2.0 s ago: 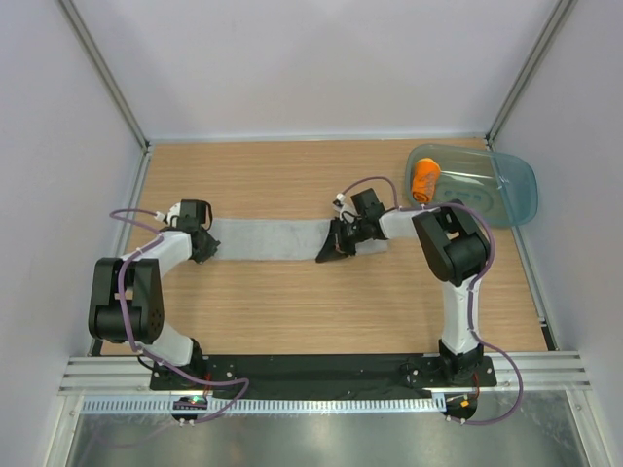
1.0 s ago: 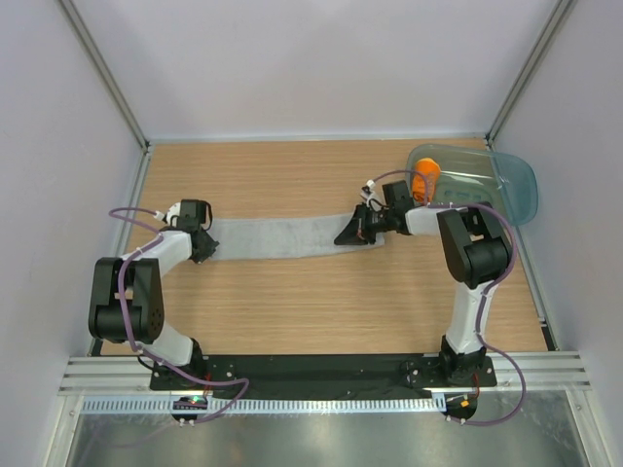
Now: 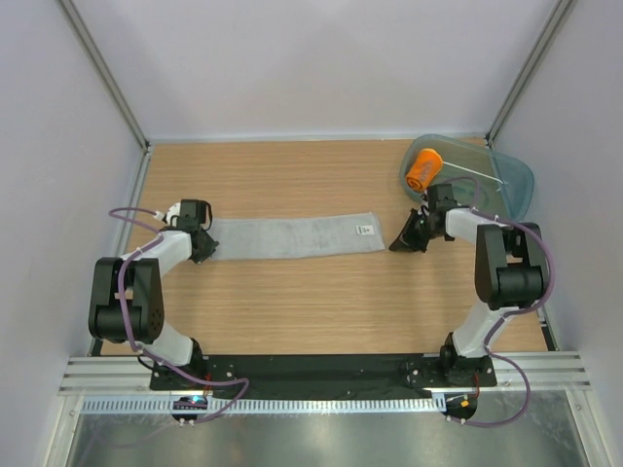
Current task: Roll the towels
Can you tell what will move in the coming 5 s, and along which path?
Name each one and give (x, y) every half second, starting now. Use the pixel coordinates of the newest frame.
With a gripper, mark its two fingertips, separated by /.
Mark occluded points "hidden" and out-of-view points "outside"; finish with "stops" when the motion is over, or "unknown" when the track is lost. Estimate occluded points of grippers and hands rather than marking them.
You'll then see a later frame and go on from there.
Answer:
grey panda towel: (293, 237) (293, 237) (293, 237) (295, 238) (310, 239) (307, 239) (287, 240) (279, 241) stops
robot's left gripper: (207, 254)/(207, 254) (203, 262)/(219, 248) (201, 252)/(225, 231) (183, 248)/(214, 230) (181, 250)/(212, 233) (180, 257)/(212, 240) stops
robot's right gripper: (391, 248)/(391, 248) (385, 241)/(396, 247) (377, 252)/(389, 260) (378, 245)/(381, 247) (401, 244)/(402, 244) (362, 217)/(362, 217) (275, 220)/(276, 220) (258, 231)/(259, 231) (221, 259)/(246, 256) (239, 229)/(265, 228) (312, 243)/(332, 247)

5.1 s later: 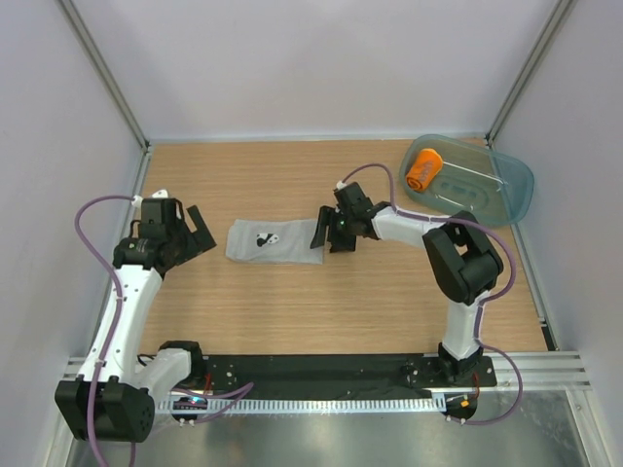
grey panda towel: (275, 242) (283, 248) (312, 279) (316, 281) (318, 282) (318, 282) (318, 282) (318, 282) (316, 278) (308, 277) (307, 277)
robot's left gripper: (180, 258)/(211, 242) (197, 258)/(227, 246) (262, 259)/(282, 257) (285, 265)/(297, 264) (289, 272)/(292, 272) (285, 265)/(286, 265) (271, 257)/(286, 257) (291, 283)/(303, 283) (284, 283)/(294, 281) (269, 277)/(280, 276) (268, 270)/(283, 269)
robot's right gripper: (312, 246)/(330, 251) (325, 264)/(326, 264) (360, 295)/(361, 295) (363, 296)/(364, 297) (363, 297)/(365, 297) (363, 296)/(365, 297) (358, 292)/(378, 293) (350, 295)/(350, 295) (352, 305)/(352, 305) (347, 287)/(352, 287) (345, 268)/(349, 268)

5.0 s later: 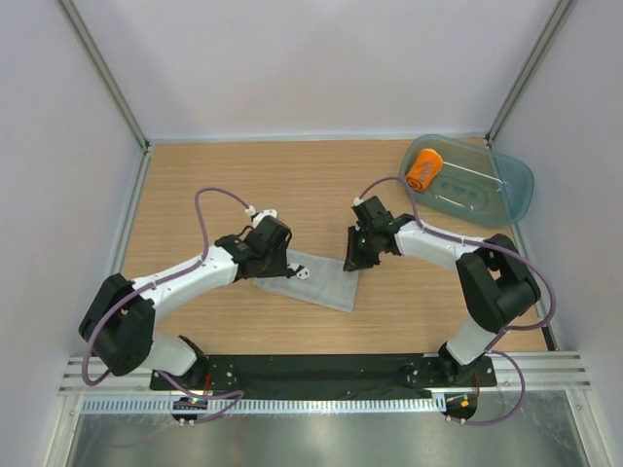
grey panda towel: (307, 277) (308, 270) (300, 267) (297, 266) (296, 265) (296, 265) (296, 265) (296, 265) (295, 265) stops
robot's left gripper: (268, 270)/(283, 269) (269, 266)/(279, 265) (260, 258)/(269, 258) (249, 241)/(269, 241) (286, 263)/(312, 271) (321, 292)/(335, 302) (322, 294)/(337, 305) (326, 297)/(330, 300) (322, 299)/(323, 299) (320, 295)/(320, 295) (311, 300)/(311, 300)
robot's right gripper: (345, 268)/(349, 268) (350, 274)/(354, 275) (358, 272)/(362, 273) (367, 248)/(377, 250) (373, 258)/(384, 259) (376, 261)/(387, 263) (377, 265)/(388, 267) (377, 265)/(388, 267) (340, 273)/(359, 280) (328, 274)/(339, 279) (335, 267)/(341, 269)

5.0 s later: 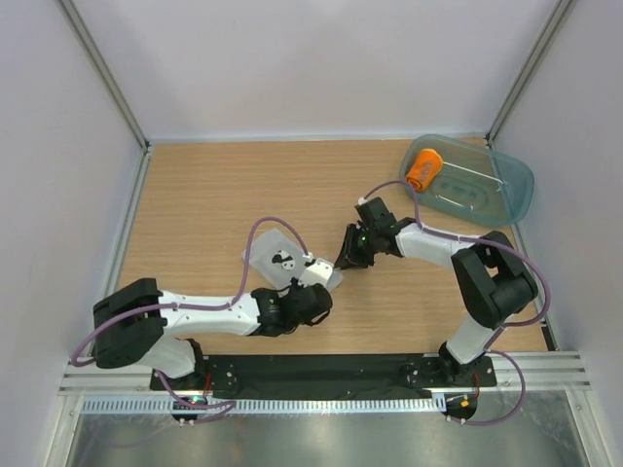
grey panda towel: (290, 266) (289, 267) (286, 267) (282, 267) (278, 268) (277, 268) (278, 266) (278, 264) (278, 261) stops
robot's left gripper: (308, 302)/(308, 302) (308, 300)/(309, 300) (300, 307)/(300, 307) (289, 299)/(290, 299) (284, 301)/(284, 301) (284, 300)/(284, 300) (282, 300)/(289, 296) (269, 278)/(279, 277) (297, 277)/(311, 281) (294, 285)/(305, 288) (298, 277)/(311, 281)
robot's right gripper: (336, 265)/(341, 267) (341, 252)/(349, 253) (337, 252)/(344, 253) (317, 283)/(321, 283) (308, 284)/(311, 284) (303, 279)/(307, 278) (308, 274)/(310, 274) (307, 270)/(310, 270) (308, 268)/(310, 268) stops

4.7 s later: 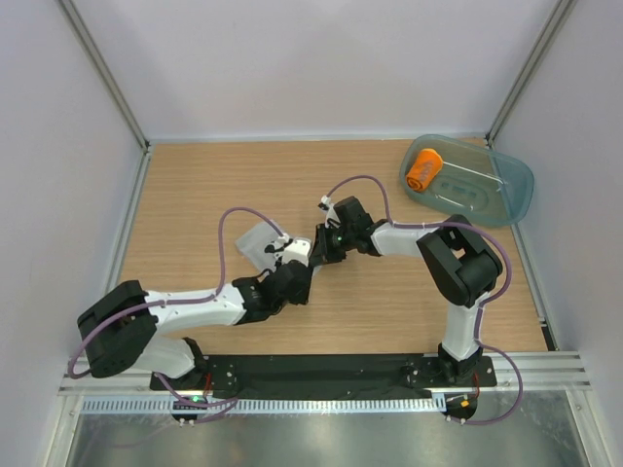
grey panda towel: (277, 258) (277, 257) (277, 257) (277, 257) (282, 260) (289, 263) (294, 265) stops
robot's left gripper: (297, 282)/(309, 285) (295, 282)/(308, 286) (293, 284)/(306, 286) (297, 283)/(298, 284) (305, 290)/(306, 290) (311, 290)/(312, 290) (316, 290)/(317, 289) (318, 288)/(318, 287) (315, 289)/(316, 289) (306, 291)/(314, 286) (313, 293)/(328, 295)
robot's right gripper: (309, 264)/(311, 264) (309, 264)/(311, 264) (313, 260)/(315, 260) (315, 257)/(316, 257) (337, 246)/(355, 247) (333, 285)/(351, 289) (329, 280)/(345, 283) (320, 271)/(333, 274) (317, 273)/(335, 276) (322, 278)/(327, 278) (322, 277)/(326, 278)

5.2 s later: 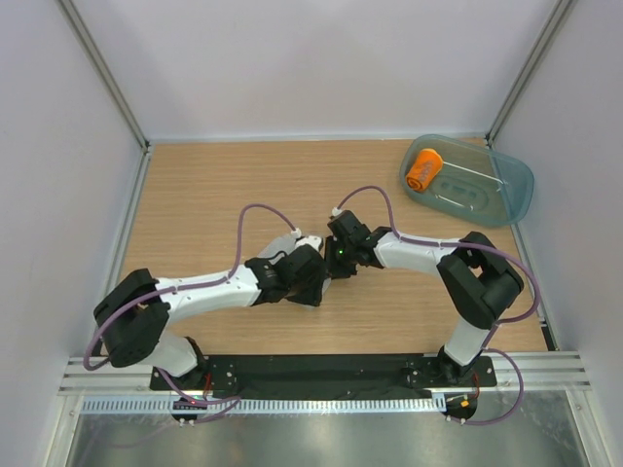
grey panda towel: (295, 270) (296, 270) (297, 270) (298, 270) (298, 270) (299, 265) (302, 264) (306, 263) (301, 263) (297, 261) (296, 260)
robot's left gripper: (305, 294)/(321, 297) (302, 299)/(318, 305) (299, 291)/(313, 300) (307, 297)/(313, 301) (307, 301)/(307, 301) (312, 297)/(312, 297) (314, 296)/(314, 296) (319, 286)/(319, 285) (314, 288)/(314, 288) (312, 285)/(312, 285) (310, 284)/(310, 283)
robot's right gripper: (322, 277)/(326, 278) (321, 278)/(326, 278) (323, 276)/(327, 277) (321, 278)/(326, 278) (322, 279)/(326, 279) (327, 271)/(338, 271) (343, 257)/(357, 257) (356, 239)/(367, 239) (332, 248)/(336, 249) (315, 263)/(318, 263) (312, 264)/(315, 264)

